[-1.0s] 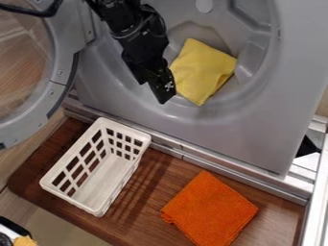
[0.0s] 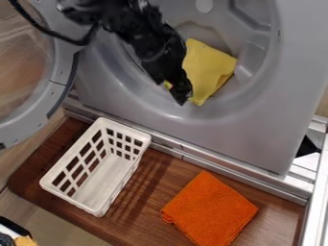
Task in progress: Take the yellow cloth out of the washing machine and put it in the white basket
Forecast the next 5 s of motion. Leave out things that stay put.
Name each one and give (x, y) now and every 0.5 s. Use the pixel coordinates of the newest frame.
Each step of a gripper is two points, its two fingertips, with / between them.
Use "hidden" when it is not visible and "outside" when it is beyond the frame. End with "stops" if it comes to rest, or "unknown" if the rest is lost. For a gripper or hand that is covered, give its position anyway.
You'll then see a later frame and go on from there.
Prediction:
yellow cloth: (199, 71) (199, 71) (199, 71) (198, 72) (194, 75) (162, 87) (137, 114) (126, 130) (125, 138) (123, 145) (122, 145)
black robot gripper: (181, 104)/(159, 83) (181, 95)/(167, 85) (180, 87)/(174, 87) (178, 85)/(173, 86) (171, 78)/(167, 80) (142, 83)/(137, 84) (117, 111)/(112, 112) (107, 131)/(102, 133) (107, 148)/(102, 149) (108, 160)/(101, 160) (113, 157)/(96, 146)

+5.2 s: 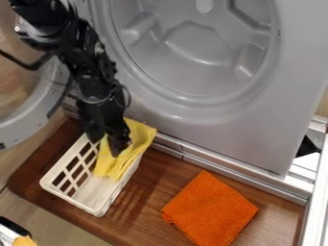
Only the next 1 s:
black robot gripper: (115, 155)/(94, 141) (121, 128)/(95, 109) (124, 109)/(97, 91)

